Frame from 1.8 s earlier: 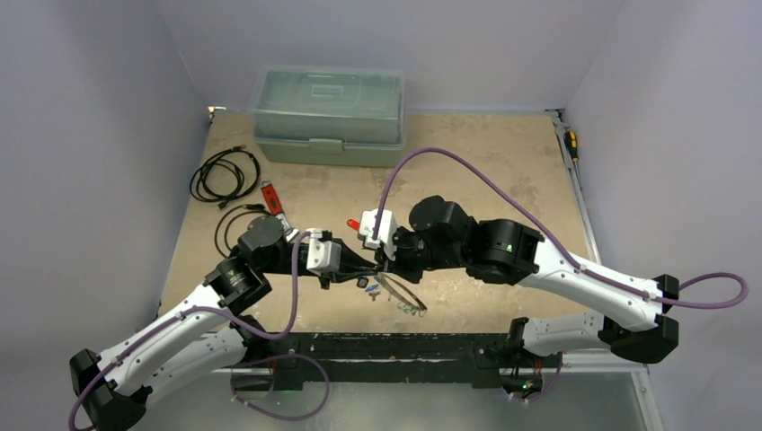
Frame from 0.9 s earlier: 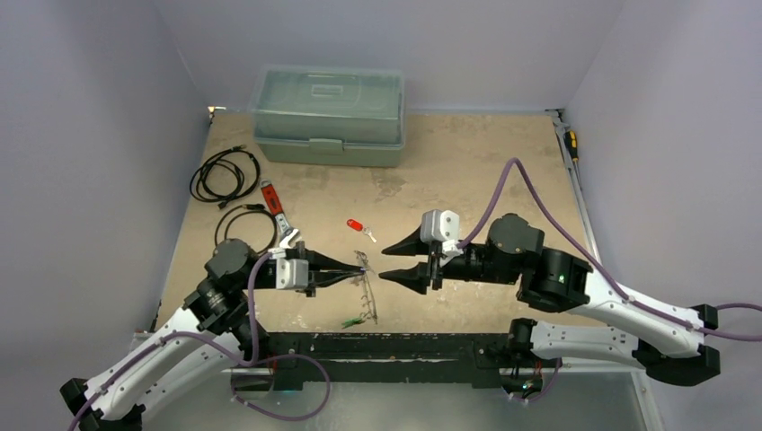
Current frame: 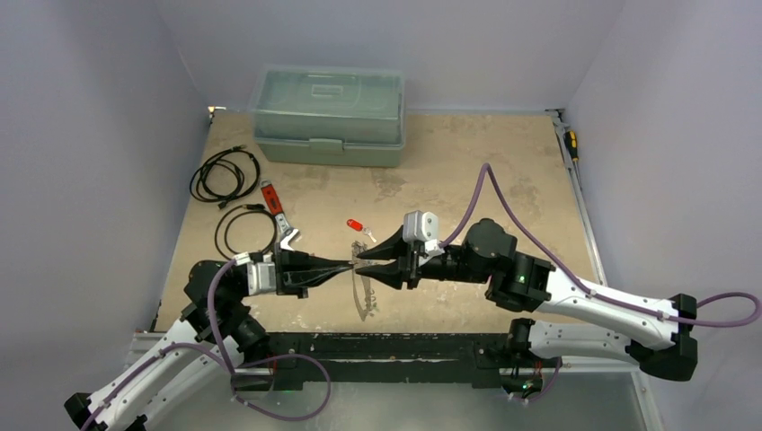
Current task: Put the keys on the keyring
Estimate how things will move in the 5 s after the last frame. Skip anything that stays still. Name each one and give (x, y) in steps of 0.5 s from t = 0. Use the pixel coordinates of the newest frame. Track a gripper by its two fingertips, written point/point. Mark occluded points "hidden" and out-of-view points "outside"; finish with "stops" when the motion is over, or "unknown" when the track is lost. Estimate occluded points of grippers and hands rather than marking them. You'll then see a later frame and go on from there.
large metal keyring with keys: (361, 282) (347, 286) (348, 284) (349, 286) (359, 290) (379, 289) (383, 288) (388, 293) (387, 300) (385, 306) (383, 319)
robot's left gripper: (352, 261)/(352, 263) (350, 260)/(350, 262) (349, 259)/(350, 261) (340, 229)/(352, 268) (343, 235)/(352, 270) (353, 238)/(359, 269) (362, 247)/(364, 278) (371, 254)/(372, 283) (377, 263)/(375, 292) (386, 271)/(379, 304) (387, 292)/(382, 308)
robot's right gripper: (355, 269)/(357, 257) (352, 267)/(353, 258) (351, 264)/(351, 264) (353, 268)/(353, 268) (360, 265)/(360, 265) (383, 262)/(383, 262) (389, 267)/(389, 267) (389, 270)/(389, 270) (385, 283)/(385, 283) (382, 296)/(382, 296) (383, 298)/(383, 298)

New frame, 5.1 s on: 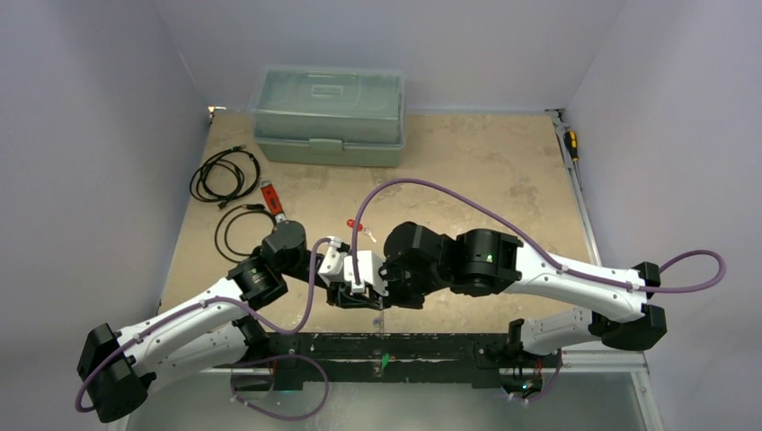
large metal keyring with keys: (382, 323) (401, 317) (408, 312) (393, 304) (379, 297) (379, 296) (360, 293) (374, 305) (381, 304) (374, 297) (366, 294)
robot's left gripper: (387, 294)/(382, 307) (385, 303)/(384, 305) (379, 292)/(378, 294) (371, 280)/(371, 282) (370, 277)/(370, 279) (369, 275)/(369, 277) (369, 266)/(369, 280) (374, 273)/(374, 285) (376, 283)/(375, 290) (369, 282)/(368, 284) (359, 277)/(359, 279)
robot's right gripper: (383, 298)/(383, 298) (384, 296)/(384, 296) (373, 291)/(374, 276) (389, 288)/(393, 264) (371, 286)/(375, 270) (367, 280)/(368, 276) (369, 279)/(369, 279) (375, 281)/(375, 281) (371, 277)/(371, 277) (364, 285)/(366, 265) (373, 276)/(376, 260)

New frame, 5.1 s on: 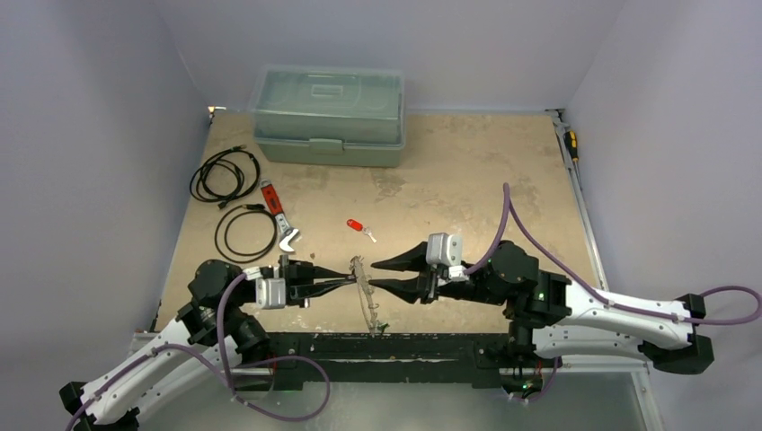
robot's right gripper: (369, 279)/(371, 265) (353, 285)/(354, 273) (349, 274)/(349, 274) (350, 269)/(350, 269) (355, 273)/(355, 273) (354, 274)/(354, 274) (356, 274)/(356, 274) (355, 274)/(355, 274) (359, 272)/(361, 260) (362, 277)/(363, 263) (355, 276)/(356, 267)

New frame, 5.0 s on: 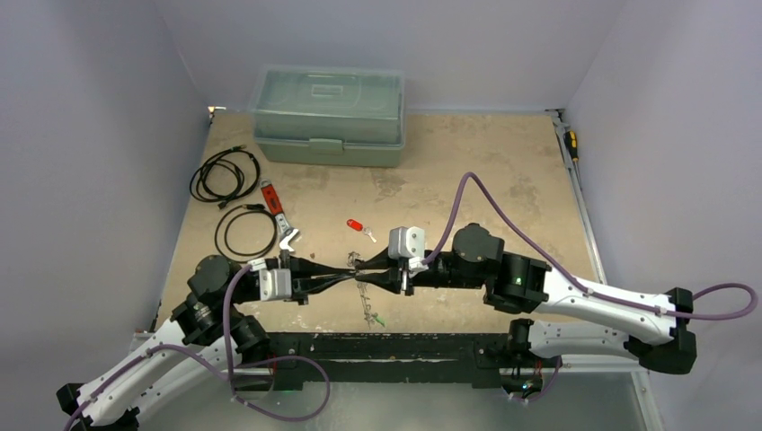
large metal keyring with keys: (361, 289) (356, 292) (355, 292) (359, 268) (371, 260) (384, 264) (387, 285) (390, 294) stops
robot's left gripper: (355, 272)/(355, 274) (354, 270)/(354, 273) (348, 257)/(352, 276) (340, 249)/(348, 279) (322, 216)/(345, 242) (320, 203)/(346, 215) (333, 193)/(355, 212) (358, 207)/(366, 229) (361, 222)/(361, 243) (363, 217)/(360, 236) (364, 221)/(361, 234)
robot's right gripper: (355, 275)/(355, 267) (354, 271)/(354, 271) (352, 273)/(352, 273) (359, 248)/(359, 248) (379, 237)/(379, 237) (392, 241)/(392, 241) (389, 262)/(389, 262) (391, 273)/(391, 273) (391, 280)/(391, 280) (390, 282)/(390, 282) (389, 286)/(389, 286)

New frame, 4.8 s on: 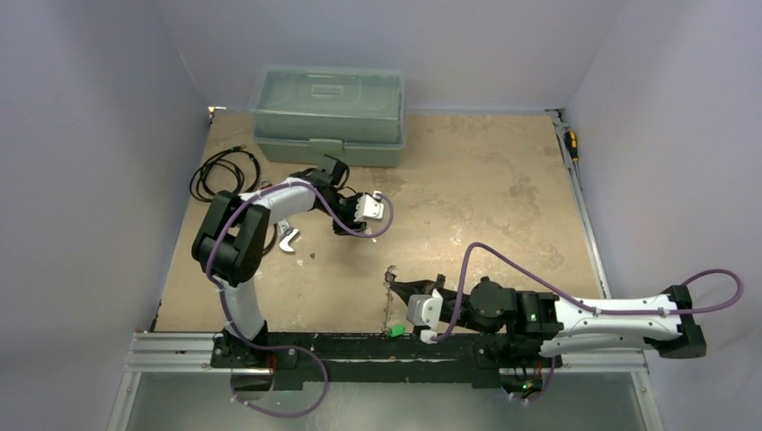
large metal keyring with keys: (388, 299) (389, 300) (389, 301) (388, 301) (390, 302) (392, 302) (392, 301) (395, 295) (390, 288) (380, 273) (375, 283)
key with red tag: (361, 229) (361, 229) (361, 229) (360, 228) (357, 224) hidden (366, 226) (359, 233) (346, 239) (345, 248) (351, 267)
robot's left gripper: (364, 220)/(362, 235) (365, 224)/(363, 234) (366, 227)/(364, 232) (366, 230)/(365, 231) (365, 221)/(365, 222) (368, 218)/(367, 219) (371, 218)/(371, 220) (359, 227)/(359, 228) (343, 232)/(344, 233) (343, 245)/(343, 247) (349, 260)/(349, 262)
robot's right gripper: (389, 284)/(389, 284) (389, 287)/(389, 287) (389, 290)/(389, 290) (389, 291)/(389, 291) (390, 292)/(390, 292) (392, 291)/(392, 291) (394, 287)/(394, 287) (396, 279)/(396, 279) (392, 273)/(392, 273) (380, 253)/(380, 253) (382, 259)/(382, 259)

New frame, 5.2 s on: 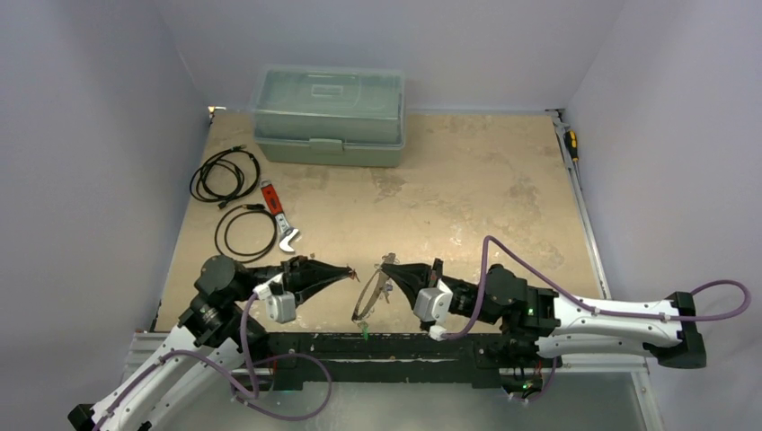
large metal keyring with keys: (374, 289) (382, 287) (376, 295) (375, 300) (372, 301) stops
key with red tag: (354, 275) (357, 282) (359, 285) (361, 288) stops
robot's left gripper: (352, 270)/(352, 272) (356, 279)/(356, 281) (359, 284)/(359, 286) (360, 286)/(359, 288) (360, 287)/(360, 289) (361, 287)/(361, 289) stops
robot's right gripper: (381, 266)/(381, 266) (379, 274)/(379, 274) (378, 280)/(378, 280) (377, 283)/(377, 283) (376, 286)/(376, 286) (373, 290)/(373, 290) stops

